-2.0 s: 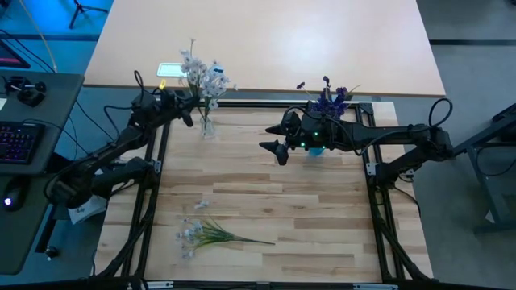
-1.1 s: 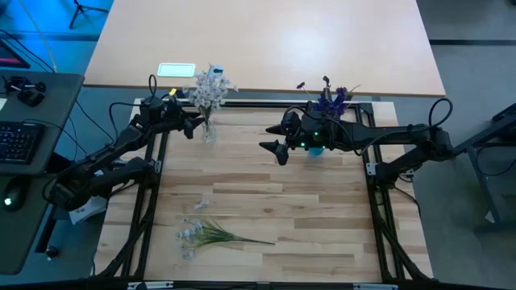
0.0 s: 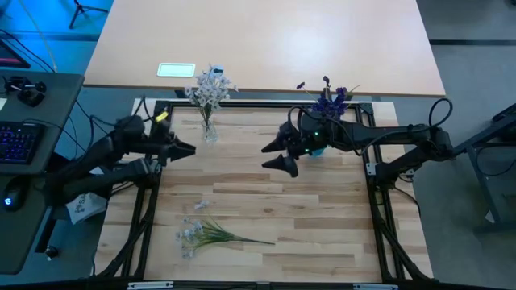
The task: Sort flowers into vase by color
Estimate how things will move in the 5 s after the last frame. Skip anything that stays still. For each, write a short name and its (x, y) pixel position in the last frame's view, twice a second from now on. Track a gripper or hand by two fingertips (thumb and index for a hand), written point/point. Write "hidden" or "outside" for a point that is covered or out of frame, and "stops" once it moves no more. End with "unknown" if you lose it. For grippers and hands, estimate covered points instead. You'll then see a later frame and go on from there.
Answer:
pale blue-white flower bunch: (213, 234) (213, 234) (213, 234) (213, 234) (213, 234) (213, 234) (226, 228) (258, 211) (251, 154) (229, 136) (213, 138)
robot's left gripper: (195, 150)/(195, 153) (201, 138)/(197, 142) (218, 156)/(214, 161) (210, 164)/(205, 169) (210, 164)/(205, 169) (212, 165)/(208, 170) (216, 161)/(213, 165) (215, 156)/(212, 162) (230, 165)/(230, 173) (240, 150)/(238, 160) (241, 150)/(239, 159)
robot's right gripper: (262, 165)/(262, 152) (265, 183)/(261, 167) (265, 217)/(262, 200) (236, 257)/(237, 238) (227, 248)/(231, 231) (235, 244)/(236, 229) (248, 229)/(248, 228) (285, 219)/(285, 219) (265, 177)/(265, 177) (245, 160)/(245, 160) (232, 163)/(232, 163)

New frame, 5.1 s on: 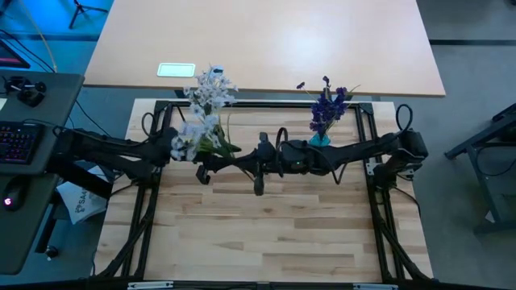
pale blue-white flower bunch: (210, 139) (209, 136) (198, 119) (187, 109) (181, 105) (182, 102) (197, 102) (200, 106) (196, 110) (201, 111) (205, 109)
robot's left gripper: (241, 150)/(239, 159) (240, 153)/(239, 155) (229, 137)/(229, 137) (202, 118)/(202, 118) (196, 109)/(196, 109) (194, 109)/(194, 109) (201, 113)/(201, 113) (200, 120)/(206, 125) (189, 117)/(197, 123) (182, 115)/(190, 121) (194, 120)/(195, 121)
robot's right gripper: (232, 163)/(232, 163) (233, 160)/(233, 160) (237, 157)/(240, 145) (259, 142)/(269, 126) (262, 145)/(271, 129) (262, 145)/(272, 130) (262, 145)/(272, 130) (262, 145)/(272, 130) (263, 143)/(273, 128) stops

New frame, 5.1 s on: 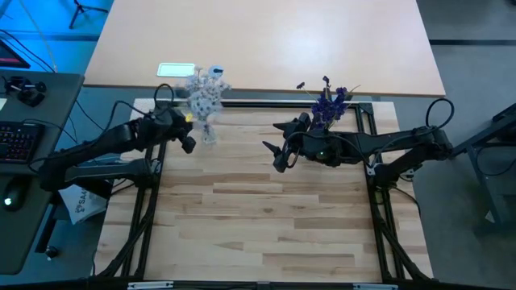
human hand: outside outside outside outside outside outside outside (464, 51)/(456, 58) (457, 78)/(449, 82) outside outside
robot's left gripper: (194, 123)/(194, 124) (188, 119)/(190, 121) (183, 138)/(187, 142) (206, 152)/(206, 153) (206, 154)/(206, 154) (208, 158)/(208, 158) stops
robot's right gripper: (263, 142)/(273, 126) (263, 142)/(273, 126) (273, 146)/(281, 129) (315, 170)/(317, 166) (314, 176)/(314, 175) (313, 195)/(313, 195) (315, 198)/(315, 198) (308, 182)/(308, 182) (323, 183)/(323, 183) stops

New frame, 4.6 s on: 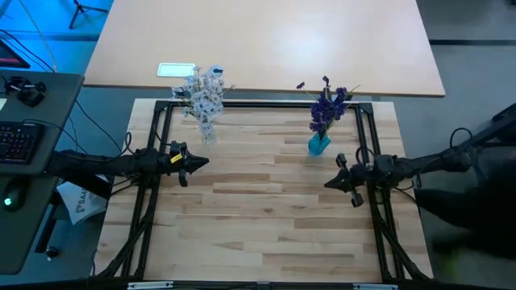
human hand: outside outside outside outside outside outside outside outside (0, 217)/(11, 208) (1, 197)/(14, 185) (0, 193)/(14, 181)

